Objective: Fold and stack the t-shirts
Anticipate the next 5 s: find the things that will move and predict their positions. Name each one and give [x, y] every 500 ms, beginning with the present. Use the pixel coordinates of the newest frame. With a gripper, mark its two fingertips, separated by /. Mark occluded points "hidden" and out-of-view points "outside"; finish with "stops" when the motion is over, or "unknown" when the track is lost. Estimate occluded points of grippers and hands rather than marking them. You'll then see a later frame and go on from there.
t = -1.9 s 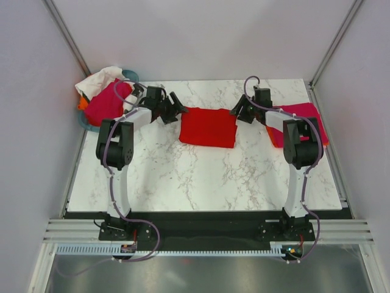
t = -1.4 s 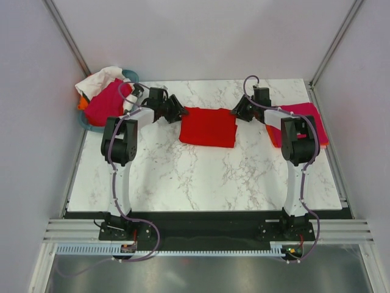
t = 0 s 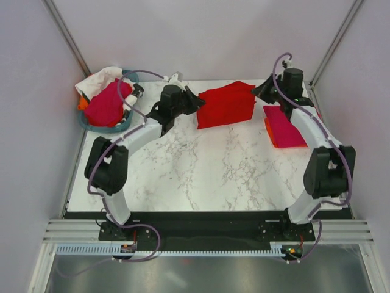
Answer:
folded red t-shirt: [226, 106] [296, 117] [315, 127] [310, 126] [305, 125] [300, 123] [298, 124] stops
robot's left gripper: [204, 102]/[204, 102] [263, 107]/[263, 107] [291, 123]/[291, 123] [290, 119]/[290, 119] [287, 118]/[287, 118] [273, 114]/[273, 114] [259, 107]/[271, 101] [248, 99]/[264, 96] [220, 101]/[235, 96] [215, 105]/[230, 101] [215, 104]/[230, 100]
robot's right gripper: [253, 92]/[253, 92] [328, 94]/[328, 94] [352, 106]/[352, 106] [346, 107]/[346, 107] [344, 106]/[344, 106] [329, 103]/[329, 103] [319, 95]/[327, 105] [313, 97]/[315, 101] [288, 111]/[288, 111] [276, 132]/[276, 132] [281, 112]/[281, 112]

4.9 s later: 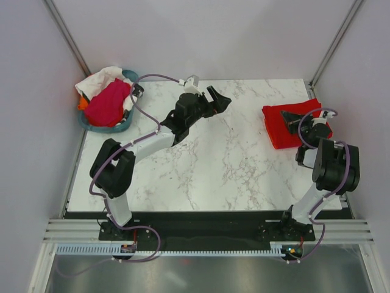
robot's left gripper: [215, 104]/[230, 100] [212, 107]/[227, 102] [212, 107]/[227, 103] [211, 107]/[226, 102] [211, 107]/[226, 102] [211, 108]/[226, 104] [202, 105]/[218, 100] [186, 114]/[203, 109] [172, 117]/[190, 112] [164, 126]/[182, 121] [159, 133]/[178, 128]
robot's right gripper: [281, 112]/[281, 112] [268, 111]/[268, 111] [291, 108]/[291, 108] [288, 121]/[288, 121] [307, 116]/[307, 116] [306, 114]/[306, 114] [285, 94]/[285, 94] [283, 99]/[283, 99] [284, 86]/[284, 86] [262, 108]/[262, 108] [263, 96]/[264, 97]

